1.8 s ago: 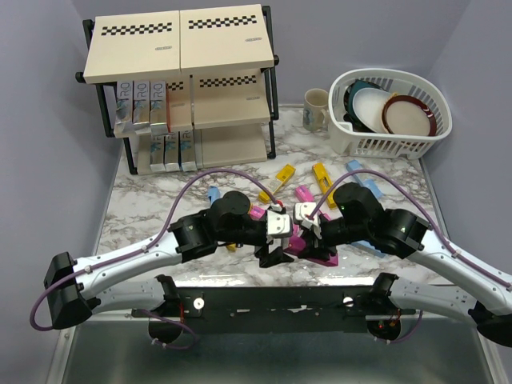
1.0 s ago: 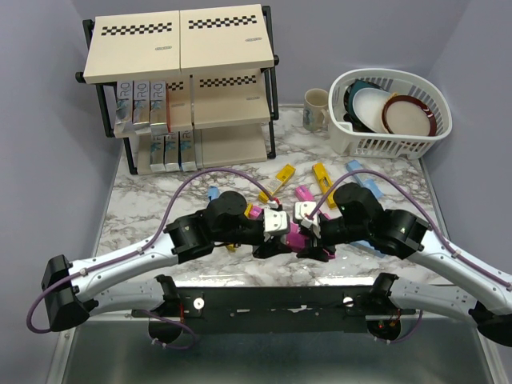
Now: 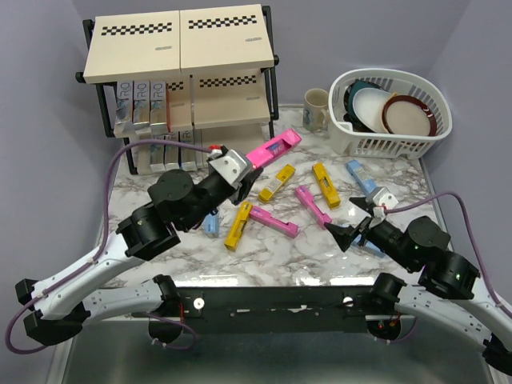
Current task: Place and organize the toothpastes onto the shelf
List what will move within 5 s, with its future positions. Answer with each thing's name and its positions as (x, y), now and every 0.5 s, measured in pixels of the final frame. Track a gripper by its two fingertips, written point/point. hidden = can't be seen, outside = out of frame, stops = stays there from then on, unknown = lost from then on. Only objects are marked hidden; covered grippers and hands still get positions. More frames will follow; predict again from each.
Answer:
pink toothpaste box: (273, 150) (201, 77) (140, 48) (113, 49) (106, 50) stops
robot's left gripper: (251, 157)/(262, 167) (192, 85)/(208, 90) (123, 61)/(138, 61) (102, 51)/(118, 52) (94, 54)/(109, 54) (86, 54)/(112, 54) (81, 54)/(110, 54) (74, 55)/(110, 53) (73, 57)/(112, 52) (145, 137)/(174, 137) (181, 193)/(206, 200)
robot's right gripper: (325, 222)/(349, 198) (326, 219)/(351, 199) (323, 223)/(347, 202) (319, 230)/(340, 206) (317, 233)/(337, 208) (316, 234)/(335, 209) (315, 235)/(334, 210) (315, 235)/(334, 210) (309, 236)/(328, 212) (293, 242)/(313, 226) (287, 243)/(304, 225)

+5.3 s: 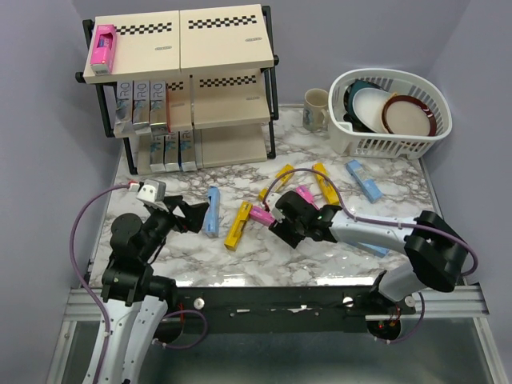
pink toothpaste box: (274, 222) (273, 223) (280, 218) (289, 208) (289, 207) (288, 207) (288, 208) (288, 203) (269, 157) (215, 97) (154, 53)
robot's left gripper: (183, 196)/(208, 202) (183, 194)/(208, 201) (189, 195)/(212, 202) (221, 194)/(235, 199) (258, 192)/(268, 201) (276, 203)/(284, 212) (279, 206)/(285, 212) (278, 205)/(282, 210) (256, 160)/(264, 168) (213, 88)/(226, 93) (137, 56)/(153, 56)
robot's right gripper: (287, 238)/(298, 221) (286, 237)/(292, 225) (297, 235)/(301, 226) (308, 218)/(313, 208) (309, 217)/(314, 206) (310, 217)/(315, 206) (310, 218)/(315, 207) (305, 225)/(317, 202) (312, 223)/(336, 198) (318, 219)/(346, 199) (314, 224)/(341, 204)

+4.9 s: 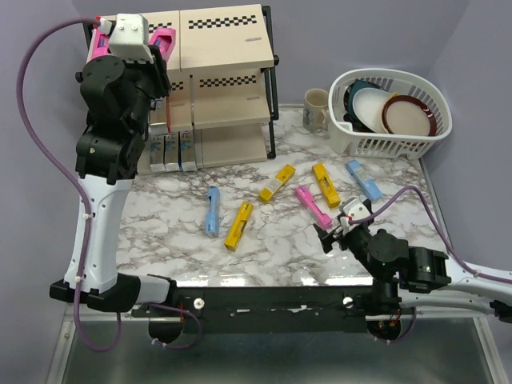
pink toothpaste box: (158, 53) (136, 54) (131, 53) (131, 54) hidden hidden hidden hidden hidden (120, 50) (120, 50)
robot's left gripper: (147, 59)/(162, 60) (126, 56)/(141, 55) (116, 53)/(144, 52) (106, 56)/(138, 54) (120, 64)/(140, 64) (119, 59)/(134, 59) (111, 56)/(133, 57) (102, 54)/(125, 53) (97, 55)/(125, 54) (84, 72)/(127, 65) (119, 145)/(156, 145)
robot's right gripper: (314, 223)/(342, 203) (311, 228)/(337, 206) (309, 230)/(334, 208) (309, 231)/(333, 208) (308, 231)/(332, 209) (307, 232)/(331, 209) (306, 233)/(330, 210) (305, 234)/(328, 211) (304, 235)/(327, 211) (304, 234)/(329, 212) (303, 224)/(328, 209)

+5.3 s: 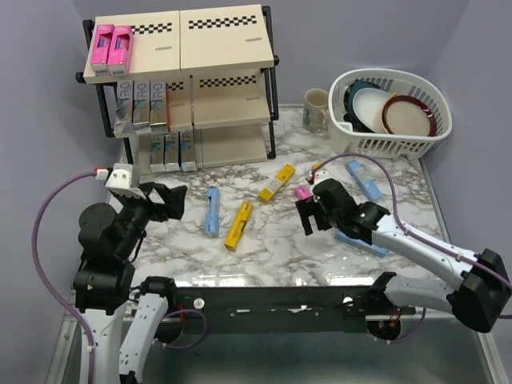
pink toothpaste box: (313, 206) (313, 206) (310, 208) (308, 208) (294, 204) (287, 214) (286, 226) (286, 225) (283, 227) (272, 201) (232, 126)
robot's left gripper: (156, 181)/(186, 185) (195, 199)/(216, 204) (195, 199)/(217, 204) (194, 198)/(216, 203) (207, 197)/(226, 201) (243, 198)/(257, 205) (266, 215)/(277, 226) (268, 219)/(276, 228) (268, 223)/(272, 228) (256, 199)/(263, 205) (216, 134)/(228, 139)
robot's right gripper: (304, 222)/(329, 212) (308, 226)/(330, 219) (308, 230)/(322, 226) (312, 228)/(322, 226) (304, 226)/(312, 219) (304, 230)/(309, 219) (302, 232)/(305, 220) (304, 231)/(307, 220) (302, 234)/(307, 216) (300, 235)/(315, 207) (300, 226)/(323, 202)

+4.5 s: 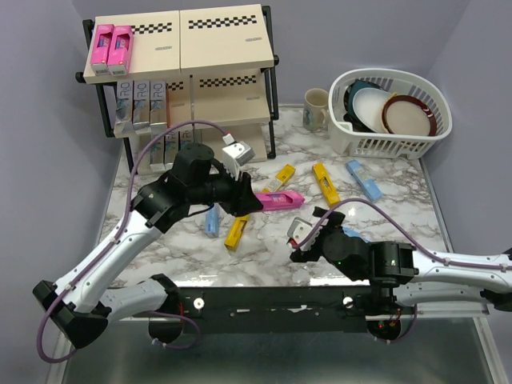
pink toothpaste box: (272, 201) (232, 126) (202, 55) hidden hidden hidden hidden hidden hidden hidden hidden
robot's left gripper: (256, 199)/(263, 205) (216, 134)/(228, 139) (172, 65)/(189, 67) (133, 58)/(148, 58) (132, 57)/(146, 57) (125, 54)/(148, 54) (128, 56)/(147, 57) (130, 55)/(149, 56) (129, 52)/(152, 52) (135, 58)/(149, 59) (136, 55)/(144, 55)
robot's right gripper: (300, 235)/(315, 207) (300, 226)/(324, 202) (303, 225)/(327, 202) (301, 227)/(324, 204) (299, 230)/(322, 206) (297, 232)/(319, 208) (297, 234)/(318, 209) stops

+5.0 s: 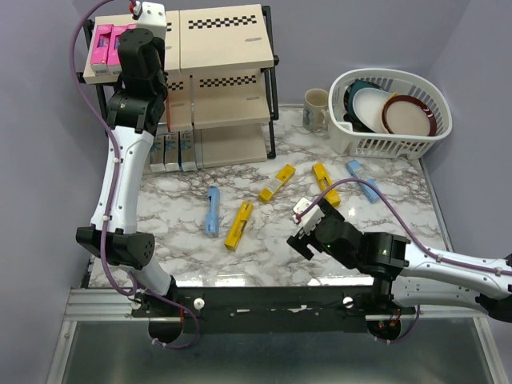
yellow toothpaste box: (326, 185) (326, 185) (326, 185) (326, 185) (326, 185) (326, 185) (326, 185) (324, 186) (317, 194) (299, 208) (292, 230)
robot's left gripper: (136, 55)/(144, 55) (131, 55)/(141, 56) (124, 56)/(147, 57) (107, 69)/(147, 67) (156, 160)/(187, 162) (184, 194)/(208, 200) (185, 193)/(210, 200) (186, 193)/(211, 200) (203, 195)/(224, 206) (233, 201)/(248, 222) (258, 209)/(263, 239)
robot's right gripper: (296, 237)/(316, 212) (296, 237)/(316, 212) (296, 237)/(316, 212) (297, 235)/(318, 211) (306, 219)/(333, 207) (324, 202)/(349, 203) (319, 196)/(341, 194) (324, 203)/(333, 201) (318, 208)/(327, 205) (308, 226)/(314, 218) (306, 249)/(308, 239)

